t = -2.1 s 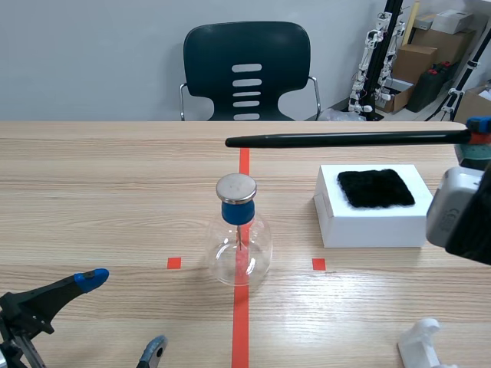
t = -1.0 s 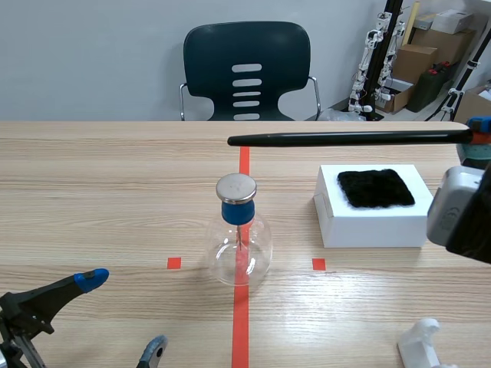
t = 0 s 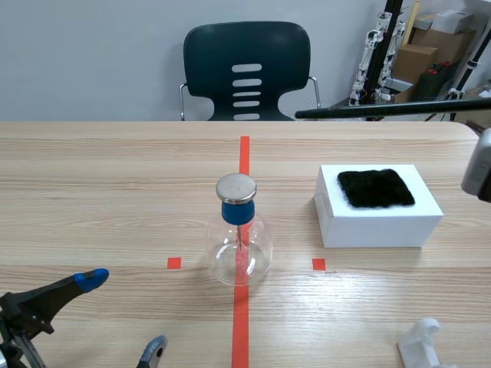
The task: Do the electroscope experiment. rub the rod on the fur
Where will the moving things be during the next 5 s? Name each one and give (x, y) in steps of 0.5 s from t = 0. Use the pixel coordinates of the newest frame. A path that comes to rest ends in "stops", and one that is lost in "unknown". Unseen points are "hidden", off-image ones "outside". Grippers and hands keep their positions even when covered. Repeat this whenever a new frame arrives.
black rod: (414, 108) (453, 130) (462, 155) (445, 176) (438, 179) (432, 182) (429, 184) (443, 186) (456, 188) (458, 197) (454, 204)

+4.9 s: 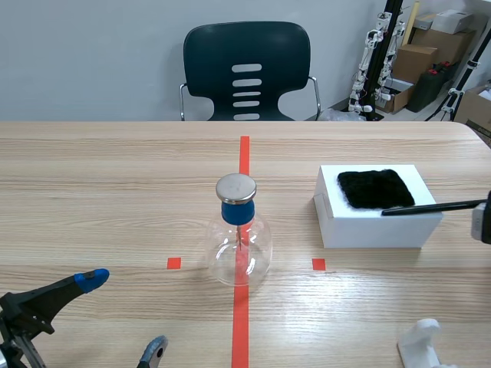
black rod: (457, 205) (442, 196) (428, 187) (432, 182) (461, 173) (473, 149) (477, 129) (477, 128) (471, 154) (470, 159) (470, 159)

